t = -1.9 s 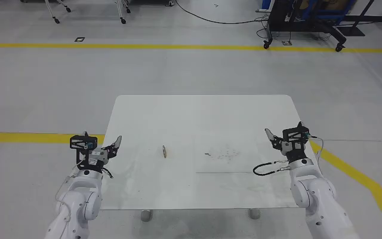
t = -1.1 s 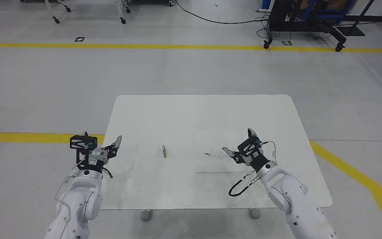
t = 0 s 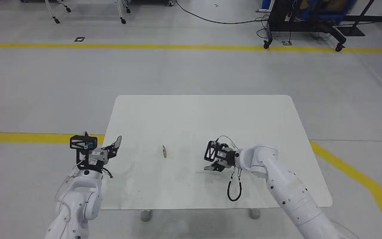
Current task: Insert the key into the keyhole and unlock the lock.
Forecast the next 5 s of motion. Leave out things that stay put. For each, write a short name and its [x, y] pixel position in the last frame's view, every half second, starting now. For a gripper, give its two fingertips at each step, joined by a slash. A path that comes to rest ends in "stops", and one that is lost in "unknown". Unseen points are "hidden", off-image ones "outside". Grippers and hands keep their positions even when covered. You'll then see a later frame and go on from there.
small silver key: [208, 154] hidden hidden [207, 150] [207, 144] [208, 143] [209, 143] [213, 143] stops
robot's left gripper: [86, 133]/[124, 137] [86, 133]/[124, 137] [86, 133]/[124, 137] [86, 133]/[124, 137] [86, 133]/[125, 137] [86, 133]/[124, 137] [93, 131]/[131, 138] [164, 126]/[191, 151] [181, 119]/[203, 144] [187, 120]/[206, 145] [170, 94]/[198, 117]
robot's right gripper: [205, 171]/[213, 142] [204, 161]/[207, 151] [206, 151]/[206, 151] [205, 150]/[205, 150] [206, 143]/[206, 143] [208, 139]/[208, 138] [208, 141]/[208, 141] [213, 142]/[213, 142] stops

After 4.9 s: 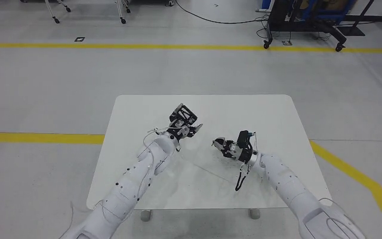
small silver key: [213, 143] [212, 143] [212, 135] [208, 133] [204, 135] [201, 135] [198, 134] [198, 134] [196, 134] stops
robot's left gripper: [179, 105]/[203, 127] [124, 98]/[163, 120] [132, 100]/[168, 120] [153, 114]/[181, 134] [183, 135]/[197, 140] [194, 137]/[198, 138] [195, 137]/[198, 138] [194, 138]/[199, 138] [194, 137]/[194, 137] stops
robot's right gripper: [213, 142]/[213, 142] [213, 142]/[213, 142] [210, 135]/[210, 135] [214, 128]/[214, 128] [208, 125]/[208, 125] [202, 128]/[202, 128] [200, 129]/[200, 129] [199, 130]/[199, 130] [198, 130]/[198, 130] [198, 131]/[197, 131] [195, 134]/[195, 134]

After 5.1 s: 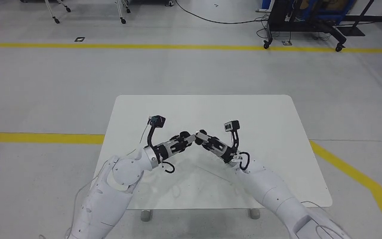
small silver key: [195, 134] [195, 134] [194, 134] [192, 130] [193, 136] [196, 149] [197, 154] [197, 155] [196, 155] [206, 152] [218, 149]
robot's left gripper: [192, 136]/[196, 136] [192, 136]/[195, 136] [194, 137]/[194, 137] [188, 129]/[188, 129] [182, 130]/[183, 130] [193, 148]/[193, 148] [194, 154]/[194, 154] [195, 153]/[195, 153] [195, 153]/[195, 153] [195, 154]/[195, 154] [189, 152]/[197, 152]
robot's right gripper: [196, 133]/[196, 133] [197, 133]/[197, 133] [196, 133]/[195, 133] [202, 133]/[193, 136] [210, 130]/[203, 133] [205, 151]/[202, 151] [201, 152]/[199, 153] [199, 152]/[199, 152] [198, 154]/[197, 155] [195, 156]/[195, 156] [215, 150]/[215, 150]

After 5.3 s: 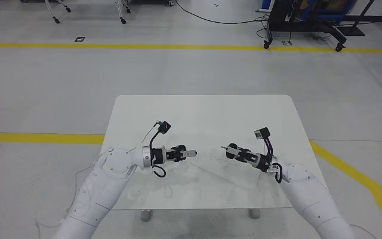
small silver key: [225, 148] [225, 148] [225, 148] [225, 148] [225, 148] [225, 148] [217, 143] [203, 136] [192, 133] [190, 136] [196, 135]
brass padlock: hidden [164, 152] hidden hidden [172, 147] [181, 144] [188, 145] [191, 148] [186, 149] [180, 148] [184, 141]
robot's left gripper: [186, 152]/[196, 153] [142, 138]/[169, 148] [154, 145]/[178, 152] [161, 148]/[170, 150] [165, 148]/[165, 148] [182, 141]/[183, 140] [185, 142]/[185, 142] [188, 148]/[188, 148] [188, 149]/[188, 148] [184, 141]/[184, 141] [188, 134]/[188, 134]
robot's right gripper: [226, 148]/[226, 148] [226, 148]/[226, 148] [226, 148]/[226, 148] [226, 148]/[226, 148] [226, 148]/[226, 148] [226, 148]/[226, 148] [221, 147]/[221, 147] [202, 135]/[202, 135] [191, 133]/[191, 133] [193, 134]/[193, 134] [195, 133]/[195, 133]

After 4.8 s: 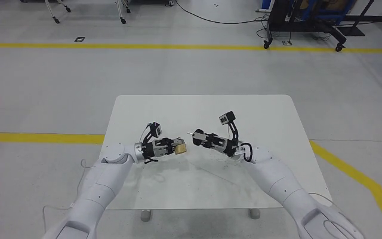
small silver key: [191, 134] [204, 136] [202, 135] [203, 134] [201, 133] stops
brass padlock: [180, 148] [190, 131] [190, 133] [193, 128] [195, 126] [195, 125] [196, 125] [197, 126] stops
robot's left gripper: [185, 141]/[185, 141] [193, 126]/[193, 126] [193, 129]/[193, 128] [195, 121]/[195, 121] [197, 122]/[197, 121] [197, 120]/[197, 119] [198, 121]/[198, 121] stops
robot's right gripper: [193, 134]/[193, 134] [205, 136]/[205, 136] [204, 135]/[204, 135] [206, 135]/[206, 136] [201, 134]/[201, 134] [201, 133]/[201, 133] [202, 131]/[202, 131] stops

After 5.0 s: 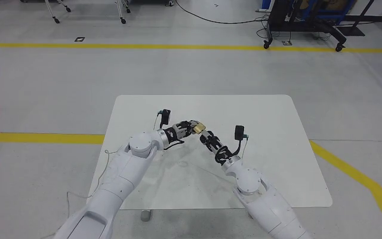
small silver key: [201, 131] [201, 132] [201, 133] [200, 132] [197, 129] [197, 129] [197, 129] [197, 129] [200, 128] [202, 127] [188, 136]
brass padlock: [198, 127] [198, 128] [198, 128] [196, 127] [195, 124] [195, 124] [195, 124] [195, 124] [196, 123] [196, 122] [190, 128]
robot's right gripper: [202, 129]/[203, 132] [204, 131]/[204, 131] [201, 127]/[202, 130] [203, 123]/[206, 138] [216, 123]/[195, 146] [200, 126]/[192, 135] [197, 129]/[195, 131] [198, 128]/[198, 128] [201, 126]/[201, 126] [203, 124]/[203, 125] [236, 111]/[216, 127]

